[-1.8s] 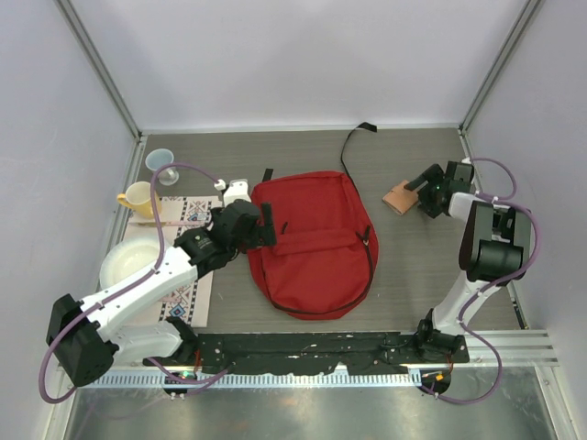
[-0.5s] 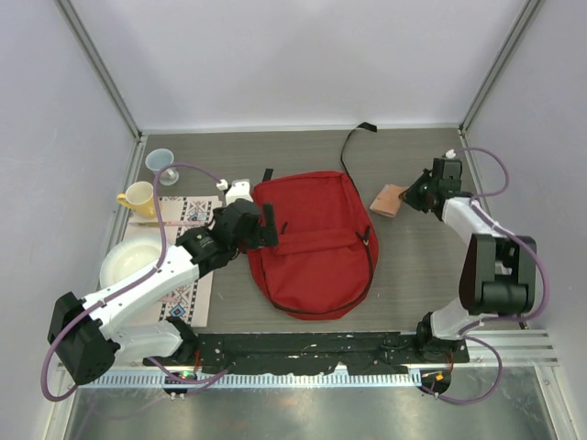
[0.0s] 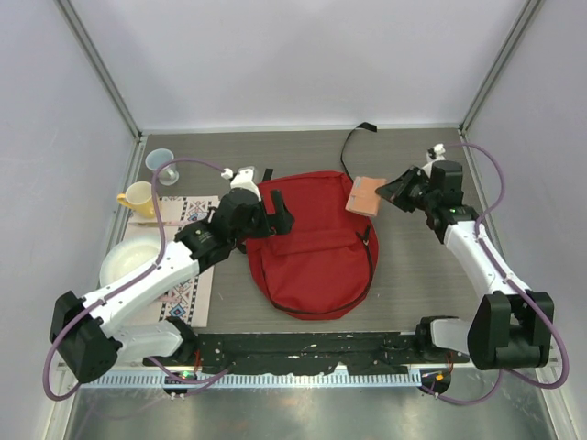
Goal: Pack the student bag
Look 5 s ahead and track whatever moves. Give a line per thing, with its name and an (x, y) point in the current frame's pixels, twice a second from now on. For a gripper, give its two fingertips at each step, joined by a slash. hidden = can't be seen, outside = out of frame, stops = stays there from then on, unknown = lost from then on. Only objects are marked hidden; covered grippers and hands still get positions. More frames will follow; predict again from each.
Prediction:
tan leather wallet: (365, 196) (330, 211) (327, 213) (325, 215) (322, 217) (328, 218) (335, 218) (373, 215) (386, 215) stops
robot's left gripper: (262, 221)/(292, 218) (300, 212)/(323, 205) (319, 210)/(329, 205) (321, 208)/(324, 207) (319, 208)/(321, 207) (326, 210)/(327, 210) (305, 211)/(321, 211) (287, 197)/(310, 201) (296, 226)/(317, 229) (275, 224)/(299, 225) (269, 216)/(294, 217)
robot's right gripper: (378, 192)/(379, 193) (342, 204)/(343, 205) (337, 206)/(338, 207) (333, 206)/(346, 212) (329, 216)/(340, 219) (329, 218)/(331, 219) (337, 219)/(338, 219) (377, 217)/(379, 218) (389, 217)/(391, 218) (387, 218)/(390, 219) (385, 220)/(388, 222)

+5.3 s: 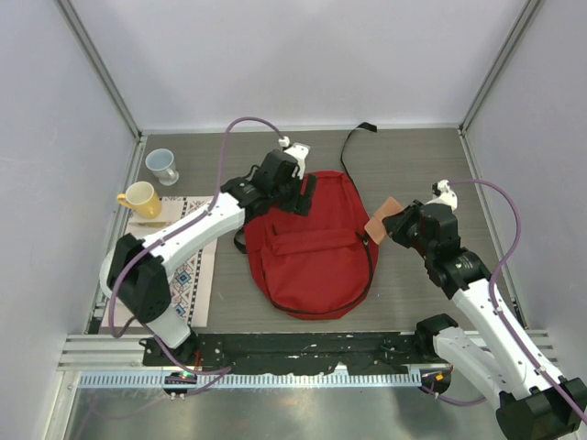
robot's left gripper: (286, 198)/(310, 206) (283, 210)/(302, 226) (290, 218)/(306, 235) (295, 229)/(310, 248) (293, 228)/(301, 236) (286, 221)/(300, 234) (287, 222)/(300, 234) (288, 212)/(302, 223) (291, 217)/(305, 229) (289, 218)/(299, 226) (294, 222)/(295, 223)

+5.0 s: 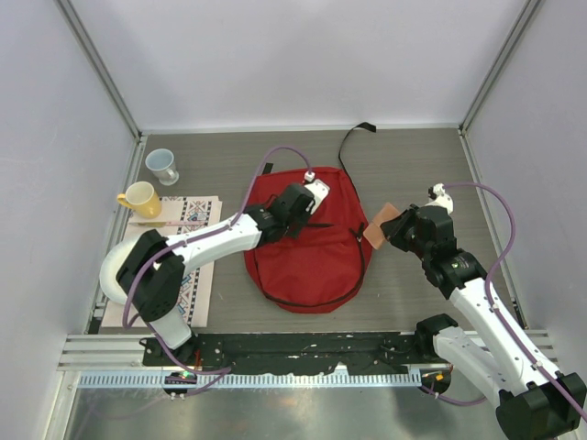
tan leather wallet: (382, 225) (356, 227) (336, 233) (321, 242) (315, 246) (315, 236) (320, 232) (323, 226) (327, 220) hidden (322, 217)
red backpack: (307, 239) (309, 239) (310, 239) (311, 239) (311, 239) (311, 239) (312, 239) (316, 240) stops
robot's left gripper: (294, 222)/(295, 223) (307, 214)/(307, 214) (311, 214)/(312, 215) (310, 215)/(310, 216) (307, 218)/(308, 218) (305, 218)/(306, 219) (308, 222)/(309, 222) (322, 223)/(323, 223) (316, 223)/(317, 223) stops
robot's right gripper: (383, 226)/(386, 228) (359, 221)/(361, 222) (337, 237)/(338, 238) (324, 243)/(325, 244) (317, 245)/(318, 247) (316, 232)/(317, 234) (327, 223)/(327, 225) (336, 214)/(336, 216) (324, 214)/(325, 215) (314, 209)/(317, 214) (323, 216)/(326, 219)

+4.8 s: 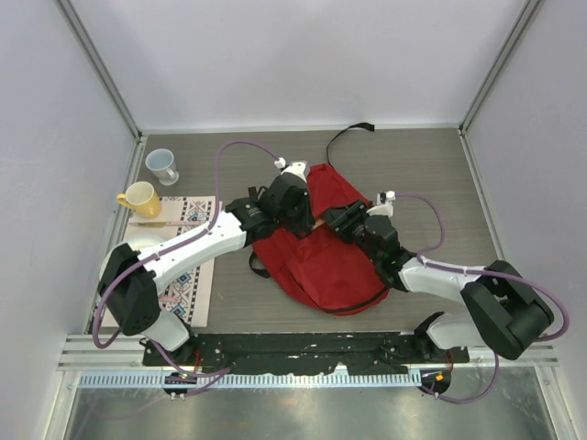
robot's left gripper: (313, 221)/(314, 221) (312, 222)/(313, 222) (309, 222)/(313, 222) (301, 230)/(313, 231) (299, 216)/(322, 219) (324, 215)/(338, 214) (335, 222)/(345, 220) (333, 233)/(342, 233) (298, 207)/(319, 208) (262, 250)/(283, 242) (275, 242)/(292, 232)
robot's right gripper: (320, 211)/(328, 219) (318, 214)/(318, 215) (316, 212)/(323, 219) (351, 217)/(364, 225) (355, 224)/(370, 233) (366, 224)/(380, 233) (371, 227)/(386, 236) (371, 227)/(386, 236) (364, 227)/(380, 235) (348, 224)/(364, 229) (338, 225)/(354, 228)

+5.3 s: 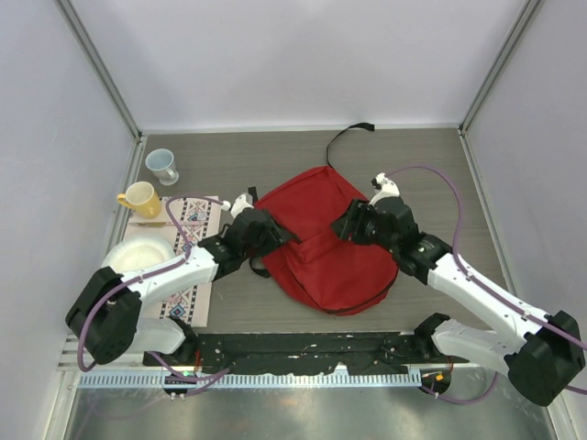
robot's left gripper: (280, 242)/(290, 235) (283, 239)/(286, 237) (287, 235)/(287, 235) (286, 234)/(286, 234) (286, 234)/(286, 234) (286, 233)/(286, 233) (285, 233)/(285, 233) (278, 231)/(281, 229) (279, 238)/(293, 225) (268, 235)/(287, 219) (252, 228)/(271, 212)
robot's right gripper: (331, 225)/(347, 227) (316, 227)/(331, 227) (293, 236)/(307, 231) (294, 241)/(305, 234) (300, 238)/(301, 238) (306, 231)/(306, 231) (316, 227)/(317, 227) stops

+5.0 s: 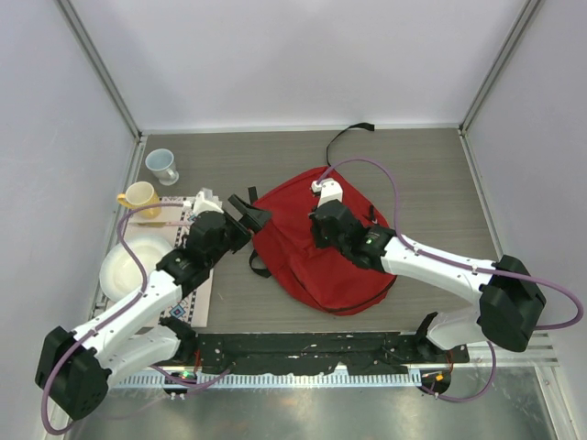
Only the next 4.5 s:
red backpack: (323, 241) (323, 241) (323, 241) (324, 241) (324, 241) (315, 243) (307, 245) stops
robot's left gripper: (250, 230)/(269, 212) (262, 250)/(281, 231) (283, 249)/(298, 232) (295, 244)/(299, 238) (295, 237)/(295, 237) (276, 236)/(276, 236) (267, 232)/(267, 232) (269, 231)/(269, 231) (272, 228)/(272, 228) (257, 229)/(272, 219)
robot's right gripper: (314, 229)/(315, 228) (314, 228)/(315, 228) (315, 228)/(315, 228) (315, 230)/(316, 230) (317, 229)/(317, 229) (328, 220)/(328, 220) (342, 219)/(343, 219) (353, 223)/(353, 223) (359, 221)/(359, 221) (363, 215)/(383, 221)

